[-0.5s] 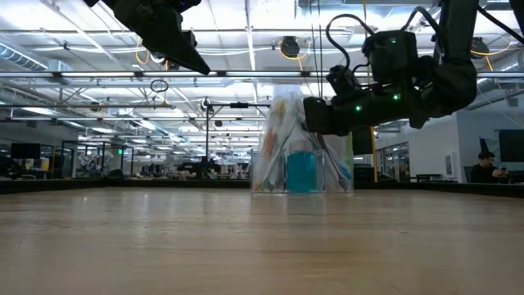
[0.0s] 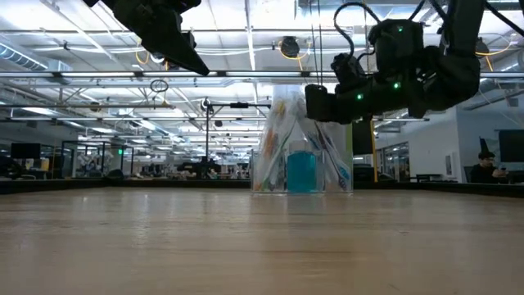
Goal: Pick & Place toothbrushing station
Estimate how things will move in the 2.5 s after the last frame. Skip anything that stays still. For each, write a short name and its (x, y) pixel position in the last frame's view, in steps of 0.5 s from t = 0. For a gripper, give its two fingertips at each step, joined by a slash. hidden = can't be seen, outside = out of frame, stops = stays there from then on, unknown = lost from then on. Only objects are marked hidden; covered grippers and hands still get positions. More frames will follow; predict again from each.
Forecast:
robot's left gripper: (208, 73)/(202, 68) (193, 57)/(188, 50) (153, 27)/(146, 19) (129, 34)/(118, 28) (121, 45)/(109, 39) (123, 53)/(109, 47)
robot's right gripper: (303, 116)/(311, 117) (312, 62)/(317, 62) (386, 26)/(379, 32) (422, 40)/(413, 47) (423, 60)/(414, 66) (423, 90)/(414, 96)

